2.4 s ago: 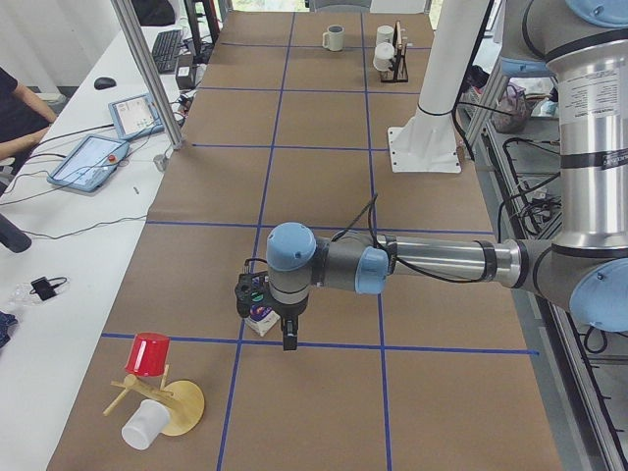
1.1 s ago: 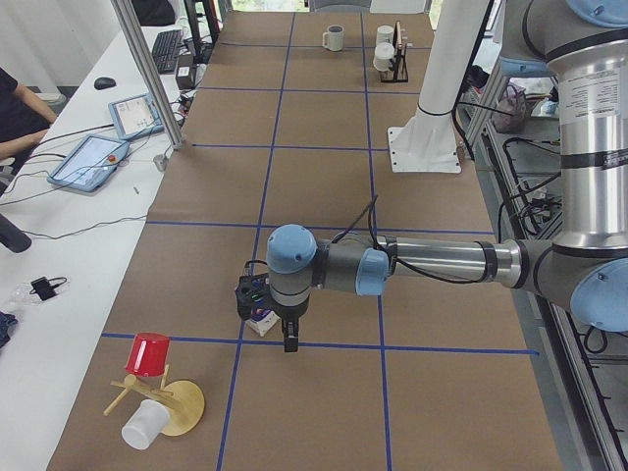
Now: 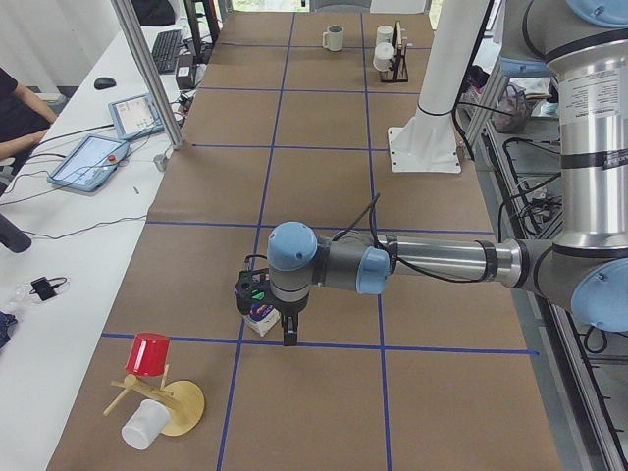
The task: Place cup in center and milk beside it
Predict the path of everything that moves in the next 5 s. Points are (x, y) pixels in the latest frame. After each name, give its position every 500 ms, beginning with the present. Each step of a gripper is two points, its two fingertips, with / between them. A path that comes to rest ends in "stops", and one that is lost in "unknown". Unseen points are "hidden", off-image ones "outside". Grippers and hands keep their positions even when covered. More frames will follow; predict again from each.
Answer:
white mug: (334, 38) (334, 38) (334, 38) (334, 38) (334, 38) (334, 38) (334, 38) (334, 38) (325, 39) (305, 42) (286, 44)
right gripper: outside outside (333, 13)/(339, 8) (331, 16)/(338, 10) (329, 20)/(337, 15) (331, 25)/(337, 20) (334, 29)/(339, 24) (336, 30)/(340, 26) (327, 30)/(329, 27) (308, 32)/(309, 29) (288, 33)/(289, 31)

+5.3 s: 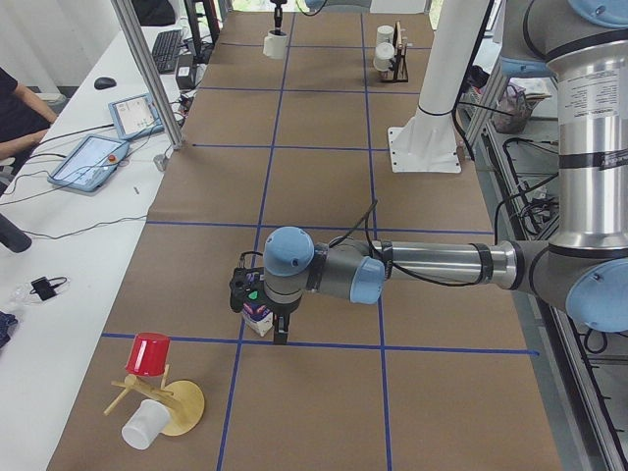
white mug: (276, 45) (275, 71) (274, 97) (274, 113) (274, 121) (274, 128) (274, 132) stops
left gripper: (280, 344)/(281, 335) (280, 346)/(281, 336) (280, 347)/(281, 337) (279, 347)/(280, 338) (278, 347)/(279, 338) (277, 349)/(278, 339) (276, 353)/(277, 343) (271, 346)/(272, 336) (254, 321)/(259, 312) (233, 304)/(243, 294) (220, 293)/(234, 282)
right gripper: (278, 34)/(279, 31) (275, 60)/(277, 57) (273, 85)/(275, 82) (272, 101)/(275, 98) (272, 109)/(275, 105) (272, 116)/(275, 112) (273, 121)/(276, 116) (272, 118)/(276, 112) (266, 95)/(269, 90) (267, 65)/(268, 60) (267, 43)/(268, 38)

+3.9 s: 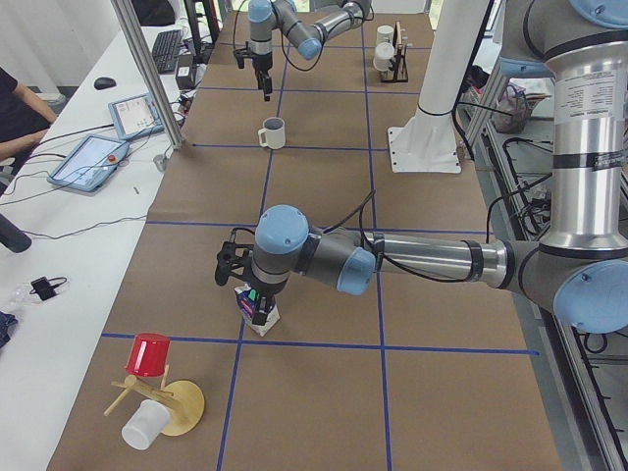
left gripper: (258, 324)/(262, 315) (237, 307)/(246, 297) (219, 292)/(232, 282) (225, 293)/(239, 283) (230, 294)/(245, 284) (231, 294)/(247, 284) (230, 293)/(247, 283) (229, 294)/(247, 284) (228, 301)/(247, 290) stops
right gripper: (266, 101)/(269, 96) (266, 70)/(268, 65) (267, 43)/(268, 38) (268, 42)/(269, 37) (269, 41)/(270, 37) (270, 43)/(271, 39) (272, 47)/(273, 42) stops

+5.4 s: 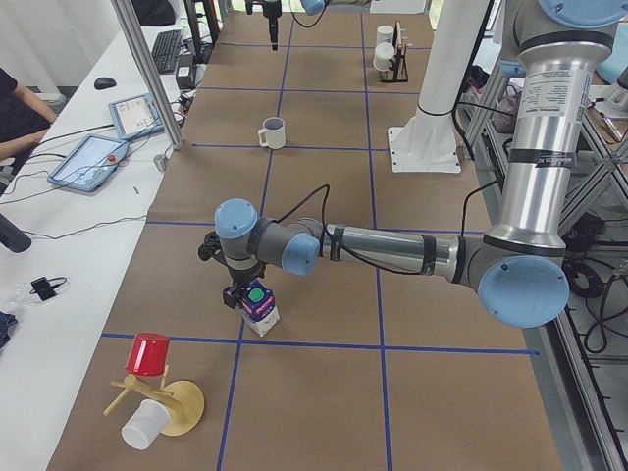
blue and white milk carton: (258, 309) (259, 309) (259, 309) (259, 309) (255, 299) (255, 245) (255, 189) (257, 147) (263, 144) (269, 141) (273, 138)
left gripper: (231, 306)/(250, 293) (232, 307)/(252, 294) (234, 308)/(253, 295) (237, 305)/(249, 296) (234, 290)/(245, 282) (237, 235)/(246, 228) (241, 178)/(247, 173) (246, 134)/(250, 130) (255, 130)/(257, 126) (264, 126)/(265, 121) (268, 130)/(269, 124)

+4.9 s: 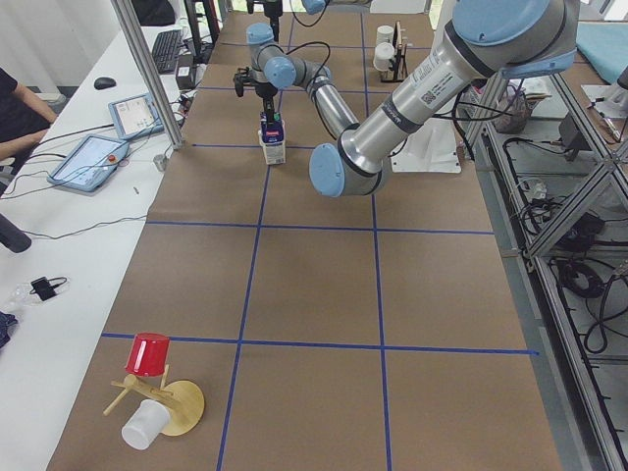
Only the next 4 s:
left gripper: (270, 123)/(270, 118) (265, 146)/(266, 140) (260, 173)/(262, 166) (257, 239)/(259, 231) (254, 304)/(256, 295) (253, 360)/(254, 350) (257, 358)/(258, 348) (261, 357)/(262, 347) (265, 355)/(266, 345)
right gripper: (276, 48)/(276, 43) (274, 40)/(275, 35) (273, 32)/(274, 27) (279, 26)/(280, 22) (285, 20)/(286, 16) (291, 15)/(291, 12) (293, 14)/(293, 10) (296, 13)/(296, 9) (298, 12)/(298, 8)

